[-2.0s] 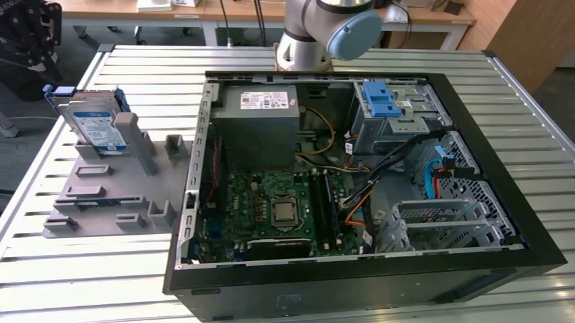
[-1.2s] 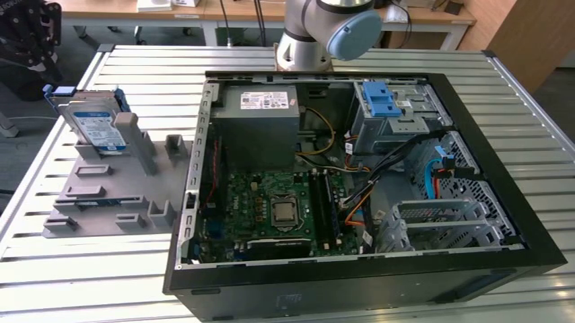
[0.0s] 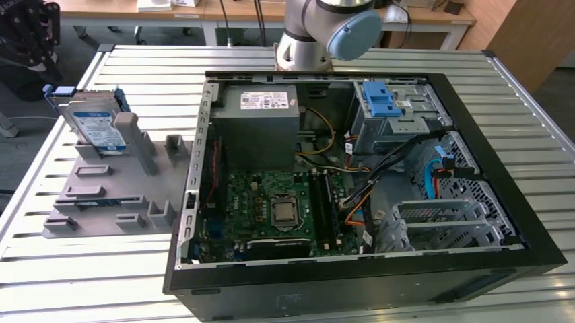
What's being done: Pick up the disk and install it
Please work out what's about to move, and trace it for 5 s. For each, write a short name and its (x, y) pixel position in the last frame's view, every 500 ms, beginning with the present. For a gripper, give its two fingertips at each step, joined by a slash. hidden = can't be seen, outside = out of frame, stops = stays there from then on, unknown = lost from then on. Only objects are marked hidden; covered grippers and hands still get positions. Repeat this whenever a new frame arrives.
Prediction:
gripper: (56, 84)/(56, 84) (56, 84)/(56, 84) (56, 84)/(56, 85) (56, 84)/(56, 85) (56, 85)/(56, 85) (56, 85)/(56, 85) (58, 83)/(55, 88) (62, 82)/(55, 95) (68, 78)/(55, 99) (68, 78)/(53, 104) (71, 83)/(56, 108)

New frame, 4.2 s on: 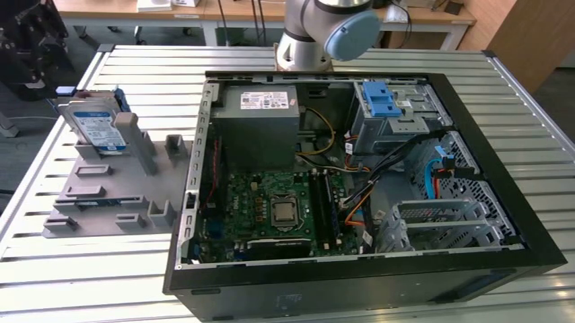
gripper: (69, 77)/(54, 101) (69, 80)/(54, 106) (71, 84)/(58, 110) (73, 88)/(60, 114) (74, 91)/(62, 116) (74, 94)/(64, 117) (76, 99)/(67, 118) (78, 101)/(68, 120) stops

